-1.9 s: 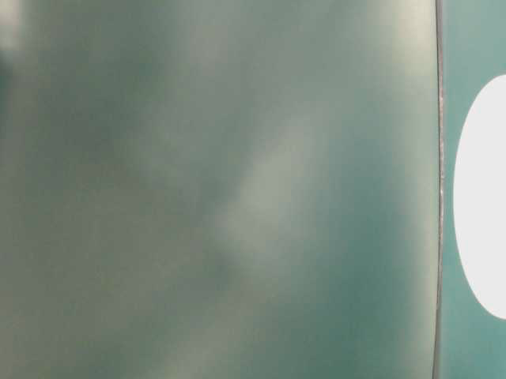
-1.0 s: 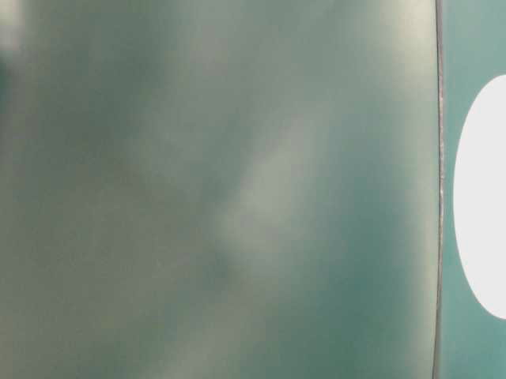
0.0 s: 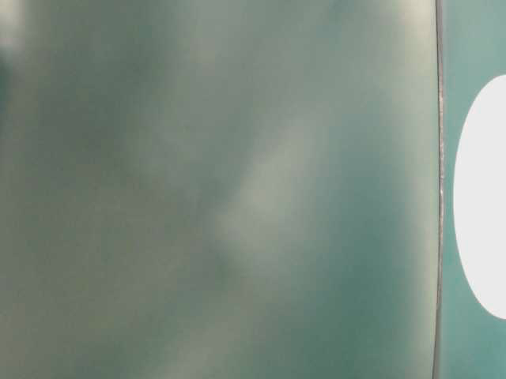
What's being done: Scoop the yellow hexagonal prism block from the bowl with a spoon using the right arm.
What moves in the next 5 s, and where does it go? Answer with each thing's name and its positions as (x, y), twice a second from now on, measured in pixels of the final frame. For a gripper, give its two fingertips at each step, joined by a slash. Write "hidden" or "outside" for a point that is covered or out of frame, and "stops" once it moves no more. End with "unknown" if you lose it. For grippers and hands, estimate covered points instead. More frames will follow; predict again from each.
red plastic spoon: hidden hidden (373, 43) (389, 62) (398, 100) (436, 115) (450, 104) (457, 99) (466, 99) (477, 107) (488, 116)
robot's right gripper: outside outside outside (360, 12)/(353, 34) (370, 62)/(367, 78) (411, 87)/(403, 95) (425, 71)/(414, 80) (446, 67)/(433, 77) (463, 77)/(448, 85) (472, 71)/(457, 81) (491, 104)/(473, 110)

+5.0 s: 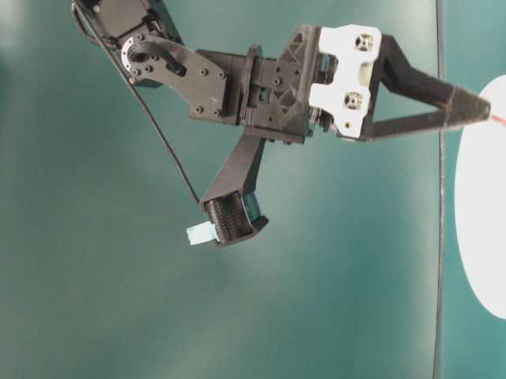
red plastic spoon: (489, 116) (488, 120) (487, 123) (486, 126) (488, 134) (461, 122) (428, 104) (395, 87) (405, 80) (424, 76) (438, 74)
robot's right gripper: (491, 105)/(472, 111) (499, 146)/(479, 146) outside/(487, 160) outside/(492, 169) outside/(488, 177) (485, 171)/(466, 169) (379, 113)/(372, 117) (366, 55)/(364, 60) (357, 57)/(355, 58) (372, 56)/(368, 58) (423, 68)/(413, 68)

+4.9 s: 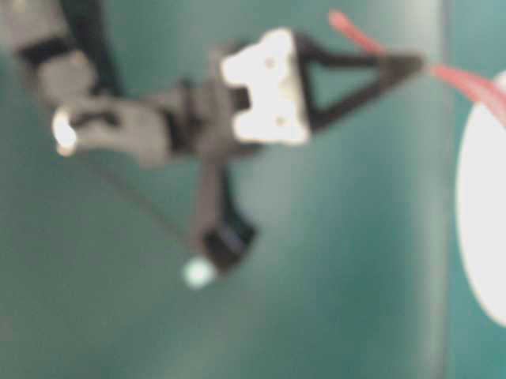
red plastic spoon: (436, 72) (444, 80) (447, 70) (451, 76) (456, 89) (468, 119) (481, 150) (473, 172) (429, 177) (384, 182) (346, 157)
robot's right gripper: (412, 61)/(404, 62) (438, 78)/(427, 77) (459, 74)/(447, 72) (468, 84)/(455, 81) (490, 107)/(474, 102) (492, 162)/(474, 154) outside/(490, 169) (481, 180)/(467, 164) (451, 166)/(442, 150) (361, 164)/(364, 153) (313, 138)/(317, 130)

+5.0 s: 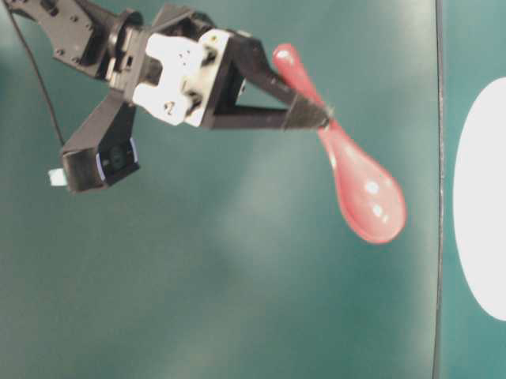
red plastic spoon: (345, 156) (374, 97) (490, 24) hidden hidden hidden hidden hidden hidden hidden hidden
robot's right gripper: (313, 137)/(318, 129) (344, 48)/(348, 49) outside outside outside outside outside outside outside outside outside

